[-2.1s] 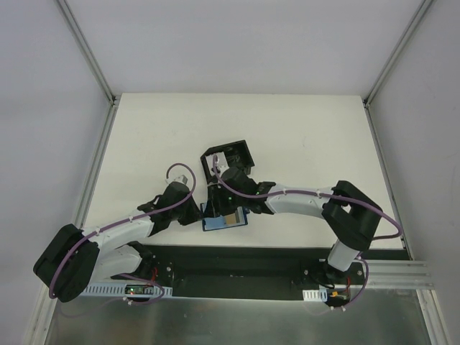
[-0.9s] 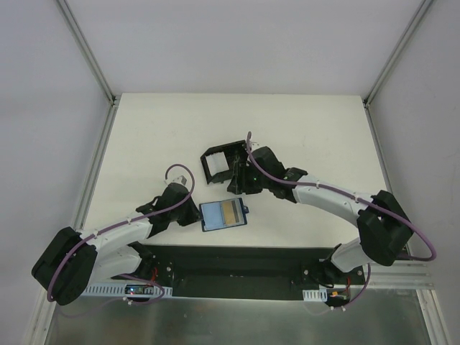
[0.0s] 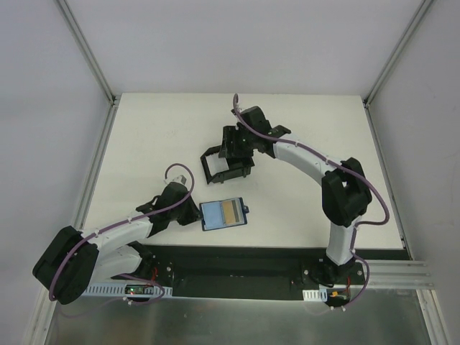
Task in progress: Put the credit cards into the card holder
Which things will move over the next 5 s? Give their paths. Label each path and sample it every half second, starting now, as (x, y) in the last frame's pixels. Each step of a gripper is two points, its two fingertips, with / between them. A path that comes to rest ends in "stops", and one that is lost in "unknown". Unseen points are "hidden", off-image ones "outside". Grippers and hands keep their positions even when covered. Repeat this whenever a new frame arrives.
gold credit card: hidden hidden hidden hidden hidden (226, 155) (232, 155) (228, 199) (226, 207) stops
black tray with white cards: (227, 162) (227, 162) (227, 162) (225, 163) (224, 163) (219, 164) stops
robot's right gripper: (221, 156)/(233, 155) (219, 159)/(231, 159) (217, 162)/(228, 163) (218, 162)/(225, 162) (221, 160)/(224, 160) (227, 157)/(227, 157) (235, 148)/(235, 148) (231, 198)/(231, 198) (227, 208)/(227, 208) stops

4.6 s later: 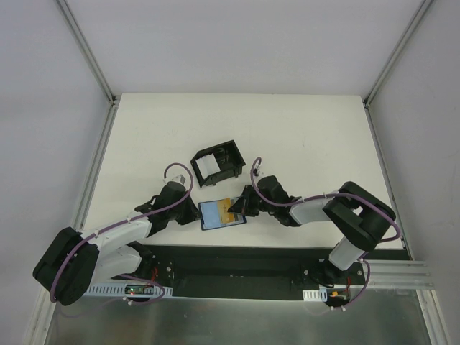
gold credit card: (227, 211) (226, 211) (228, 211) (226, 211) (226, 211) (225, 209) (224, 209) (224, 210) (222, 211) (218, 212) (217, 212)
robot's right gripper: (229, 210)/(229, 210) (228, 211)/(228, 211) (231, 210)/(231, 210) (227, 211)/(227, 211) (229, 209)/(229, 209) (227, 208)/(227, 208) (229, 209)/(229, 209) (227, 211)/(227, 211) (225, 211)/(225, 211) (220, 213)/(221, 213) (222, 209)/(226, 210)

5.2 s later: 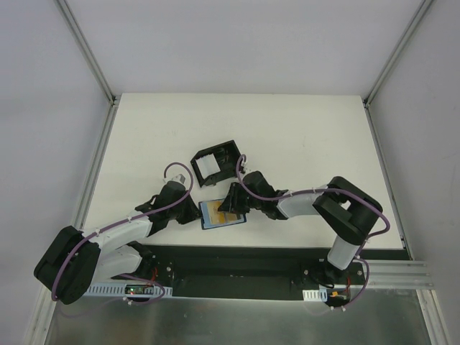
robot's left gripper: (202, 215)/(202, 215) (202, 215)/(202, 215) (202, 215)/(202, 214) (202, 215)/(202, 214) (202, 215)/(202, 214) (200, 216)/(201, 216) (200, 216)/(200, 216) (200, 216)/(200, 216) (199, 215)/(200, 215) (207, 207)/(208, 207) (225, 211)/(229, 211)
robot's right gripper: (219, 209)/(223, 210) (214, 211)/(218, 212) (217, 211)/(222, 211) (215, 213)/(218, 212) (218, 210)/(224, 209) (235, 203)/(246, 201) (233, 205)/(245, 203) (236, 207)/(246, 204) (244, 207)/(244, 206) (244, 211)/(244, 211) (242, 212)/(243, 212)

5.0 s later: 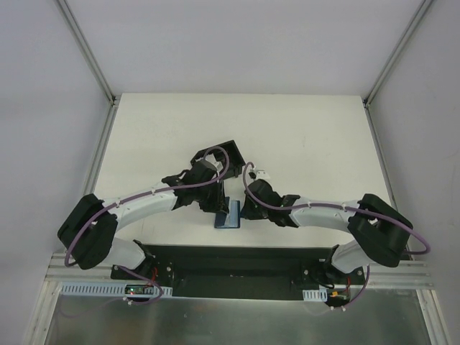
robot's left gripper: (225, 211)/(229, 211) (227, 215)/(237, 214) (227, 214)/(234, 213) (224, 206)/(235, 207) (212, 200)/(227, 203) (208, 212)/(225, 213) (217, 208)/(231, 209) (221, 208)/(230, 208) (217, 212)/(227, 211) stops
robot's right gripper: (242, 212)/(243, 212) (243, 211)/(244, 211) (242, 208)/(243, 209) (243, 208)/(244, 208) (244, 208)/(244, 208) (241, 207)/(242, 207) (241, 208)/(243, 208) (236, 211)/(237, 211) (231, 211)/(233, 211) (228, 209)/(230, 210) (228, 209)/(230, 209)

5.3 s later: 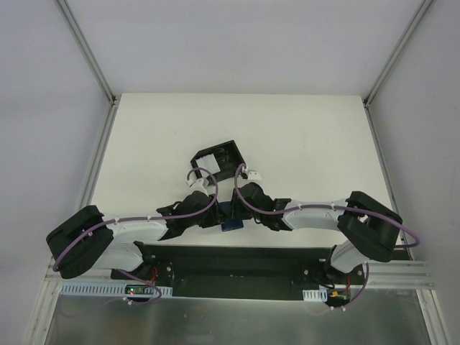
robot's right gripper: (227, 210)/(233, 210) (234, 207)/(241, 206) (247, 213)/(249, 212) (243, 216)/(244, 216) (243, 209)/(244, 209) (240, 212)/(241, 212) (237, 212)/(238, 211) stops

